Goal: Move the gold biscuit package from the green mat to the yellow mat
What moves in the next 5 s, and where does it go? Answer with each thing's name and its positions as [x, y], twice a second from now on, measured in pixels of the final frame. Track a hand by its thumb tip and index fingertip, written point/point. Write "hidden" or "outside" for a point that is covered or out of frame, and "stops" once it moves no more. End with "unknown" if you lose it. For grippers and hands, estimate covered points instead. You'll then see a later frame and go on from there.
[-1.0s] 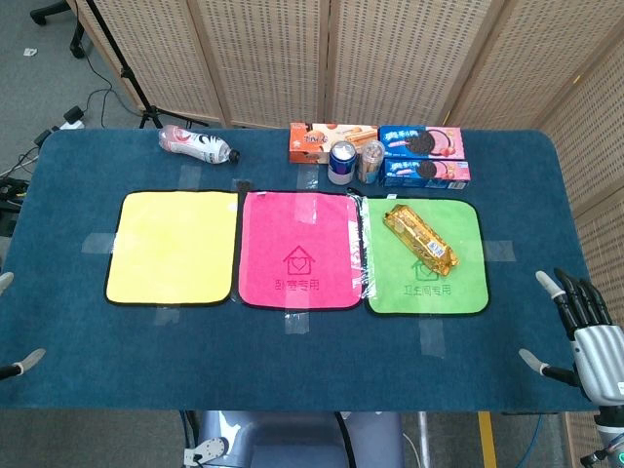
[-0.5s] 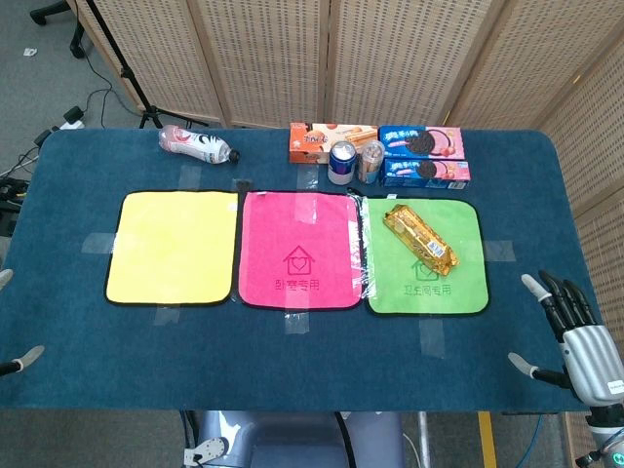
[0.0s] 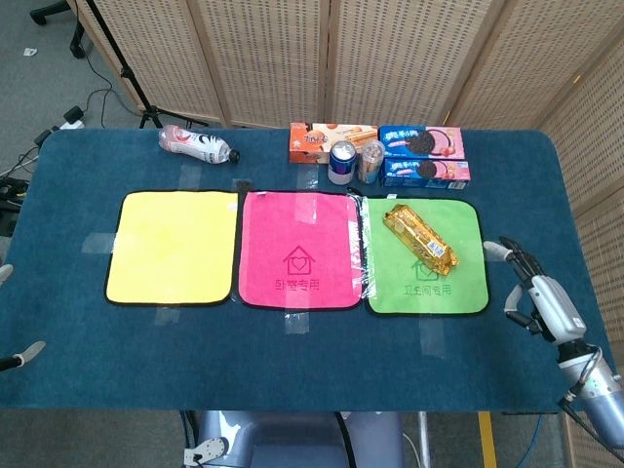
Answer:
gold biscuit package: [421, 240] [421, 240] [419, 240] [385, 241] [362, 240] [355, 240] [355, 240] [341, 249] [313, 271] [299, 284] [299, 284]
left robot hand: [43, 343]/[11, 267] [41, 340]/[8, 264] [38, 339]/[4, 263] [34, 341]/[1, 265] [31, 340]/[0, 265] [31, 338]/[0, 263] [41, 332]/[9, 256] [44, 330]/[13, 255] [42, 330]/[11, 254] [45, 329]/[18, 253] [84, 315]/[85, 247]
right robot hand: [519, 288]/[485, 245] [524, 245]/[493, 222] [481, 245]/[455, 226] [424, 256]/[395, 239] [374, 267]/[346, 254] [382, 250]/[352, 232] [429, 218]/[405, 198] [398, 231]/[374, 214] [349, 247]/[325, 233] [337, 243]/[313, 223] [424, 275]/[417, 224]

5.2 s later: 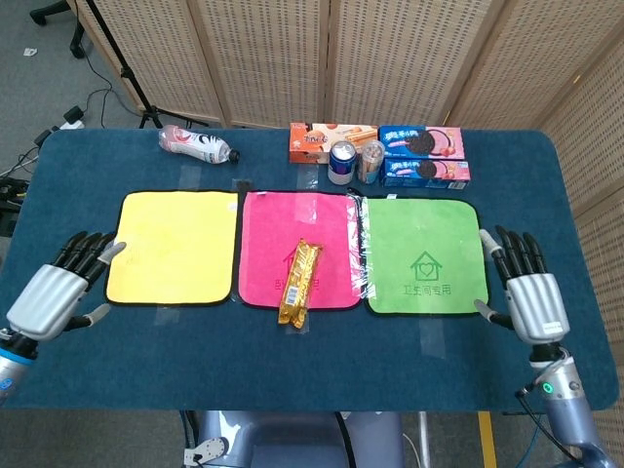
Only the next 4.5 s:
gold biscuit package: [299, 284] [299, 284] [299, 284] [299, 284] [298, 284] [276, 277] [235, 267] [183, 254] [168, 248] [168, 248]
left robot hand: [108, 306]/[125, 244] [210, 298]/[236, 275] [278, 310]/[302, 302] [305, 310]/[331, 301] [303, 306]/[331, 294] [275, 299]/[303, 288] [233, 287]/[260, 276] [181, 272]/[207, 259] [161, 249]/[182, 223] [99, 270]/[90, 212]
right robot hand: [477, 302]/[482, 232] [500, 322]/[516, 248] [508, 320]/[528, 245] [513, 316]/[536, 240] [518, 313]/[544, 237] [521, 312]/[549, 236] [522, 312]/[550, 236] [520, 314]/[548, 237] [517, 316]/[544, 239] [517, 321]/[540, 245]

